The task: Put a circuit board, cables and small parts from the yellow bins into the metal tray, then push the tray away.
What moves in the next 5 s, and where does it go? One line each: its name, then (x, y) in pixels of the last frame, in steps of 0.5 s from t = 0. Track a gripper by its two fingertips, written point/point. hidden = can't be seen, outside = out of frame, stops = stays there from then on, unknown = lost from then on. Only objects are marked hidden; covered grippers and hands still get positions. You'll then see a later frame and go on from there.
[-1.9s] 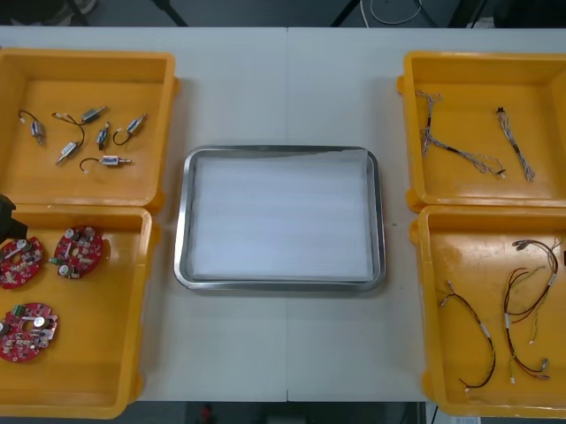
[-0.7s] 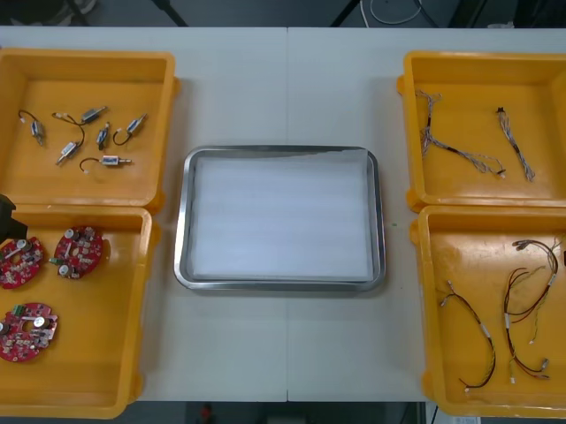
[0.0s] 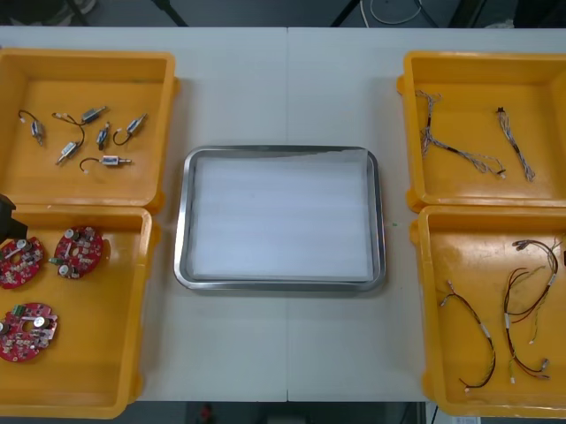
left gripper: (26, 232)/(14, 208) (26, 232)/(14, 208) (26, 232)/(14, 208) (26, 235)/(14, 210) (18, 235)/(5, 208) (2, 230)/(0, 208) outside (0, 263)/(2, 242) outside outside (5, 270)/(4, 253)
right gripper: outside outside outside outside outside outside outside (541, 266)/(564, 279) (536, 277)/(559, 290) (538, 280)/(552, 288) (539, 282)/(548, 286)

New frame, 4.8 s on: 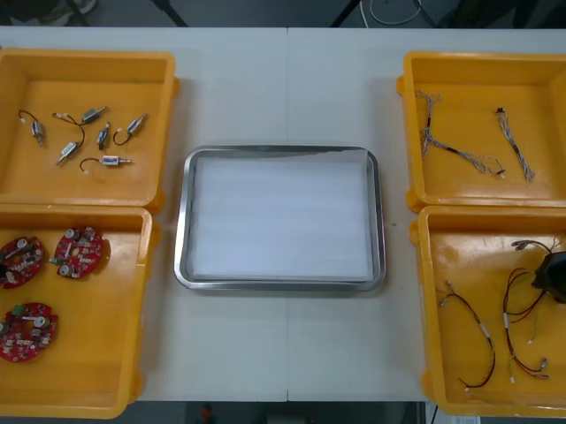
red circuit board: (19, 262) (20, 261) (22, 259) (11, 252) (16, 242) (69, 236) (143, 232) (201, 233) (235, 240) (231, 240) (229, 242)
red, black and yellow cable: (539, 277) (550, 277) (562, 276) (554, 265) (536, 266) (527, 268) stops
left gripper: (5, 271)/(3, 254) (5, 268)/(5, 252) (4, 266)/(7, 249) outside (2, 246)/(4, 229) (48, 243)/(52, 227) (125, 239)/(130, 223) (185, 239)/(191, 224) (219, 246)/(225, 231) (216, 246)/(223, 229) (214, 252)/(230, 221)
right gripper: (539, 282)/(548, 286) outside outside (564, 262)/(564, 269) (553, 266)/(556, 271) (545, 266)/(550, 271) (545, 264)/(551, 268) stops

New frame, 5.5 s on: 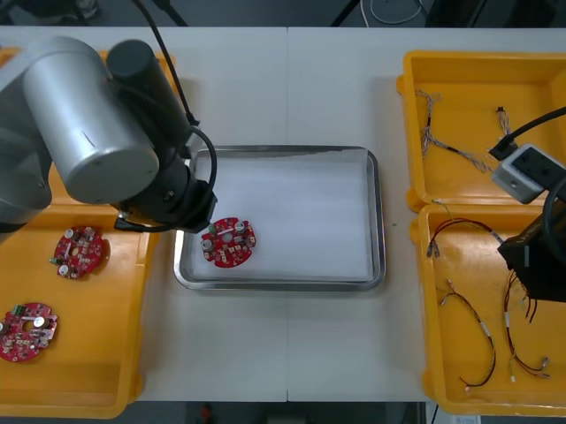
red, black and yellow cable: (489, 254) (425, 258) (372, 245) (330, 244) (314, 245) stops
small silver solenoid: hidden hidden (34, 127) (34, 127) (34, 127) hidden hidden hidden hidden hidden (135, 150)
left gripper: (195, 231)/(215, 201) (149, 156)/(152, 117) (56, 132)/(85, 116) (15, 124)/(51, 116) (12, 125)/(45, 113) (20, 130)/(47, 118) (32, 136)/(50, 127) (40, 134)/(49, 130) (64, 134)/(74, 132) (87, 134)/(98, 134) (131, 152)/(142, 153)
right gripper: (504, 247)/(509, 252) (434, 247)/(436, 254) (374, 233)/(374, 241) (330, 233)/(329, 240) (314, 235)/(312, 242) (313, 229)/(309, 245) (319, 218)/(311, 245) (354, 195)/(347, 220) (422, 169)/(428, 187) (491, 142)/(509, 155) (532, 125)/(558, 134)

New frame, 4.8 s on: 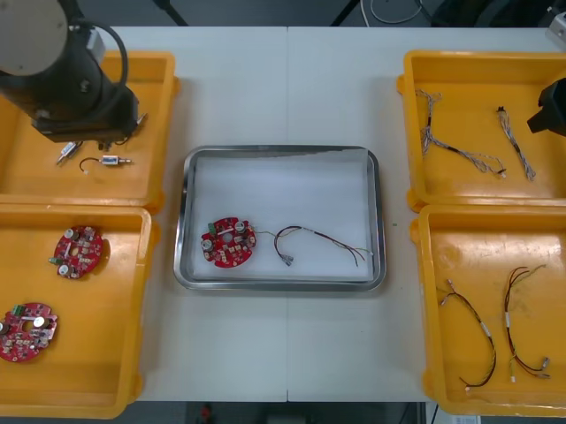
small silver solenoid: (106, 132) (180, 176) (210, 187) (214, 193) stops
grey and white cable: (515, 145) (515, 145) (515, 145) (515, 145) (515, 145) (515, 145) (515, 145) (513, 139) (493, 116) (473, 94) (437, 90)
left gripper: (102, 134)/(113, 135) (174, 178)/(186, 179) (205, 189)/(217, 191) (208, 195)/(220, 197) (196, 187)/(221, 193) (144, 154)/(180, 158) (85, 130)/(120, 137) (70, 125)/(103, 130) (68, 131)/(97, 138) (66, 137)/(91, 146) (63, 142)/(86, 152)
right gripper: (532, 126)/(557, 135) (532, 124)/(559, 132) (527, 131)/(551, 139) (519, 135)/(541, 141) (515, 143)/(536, 140) (512, 154)/(532, 144) (512, 156)/(530, 146) (514, 146)/(521, 143) (499, 124)/(504, 119) (484, 102)/(487, 96) (451, 97)/(453, 90)

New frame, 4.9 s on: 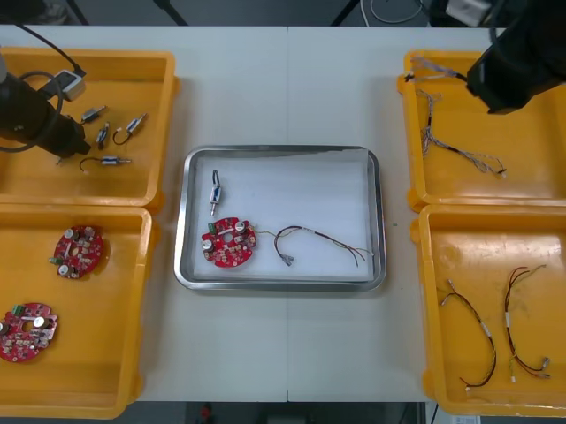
grey and white cable: (457, 76) (356, 145) (306, 185) hidden hidden (310, 193) stops
small silver solenoid: (71, 147) (71, 147) (70, 147) (70, 137) (71, 127) (76, 119) (136, 143) (189, 165) (229, 186) (241, 190) (244, 191)
left gripper: (64, 141)/(86, 152) (63, 143)/(85, 154) (64, 147)/(74, 154) (65, 136)/(76, 142) (66, 126)/(77, 131) (71, 117)/(83, 123) (130, 142)/(143, 145) (183, 165)/(195, 167) (224, 188)/(235, 188) (234, 194)/(251, 193) (234, 192)/(257, 190)
right gripper: (472, 84)/(474, 77) (368, 148)/(368, 140) (316, 186)/(315, 180) (318, 192)/(316, 181) (320, 198)/(318, 182) (324, 200)/(319, 176) (377, 168)/(362, 144) (444, 150)/(422, 129) (529, 154)/(505, 139) outside outside

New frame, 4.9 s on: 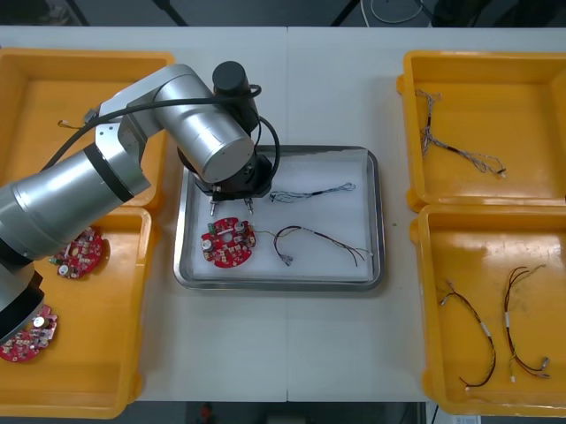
left gripper: (237, 195)/(258, 193) (223, 178)/(253, 178) (146, 164)/(157, 143) (85, 154)/(80, 116) outside outside outside (1, 227)/(0, 203) (7, 236)/(0, 210) stops
right gripper: outside outside outside (532, 249)/(509, 232) (454, 274)/(427, 252) (368, 288)/(357, 262) (282, 301)/(287, 271) (270, 309)/(273, 282) (268, 312)/(271, 288) (270, 301)/(271, 291) (270, 295)/(271, 287)

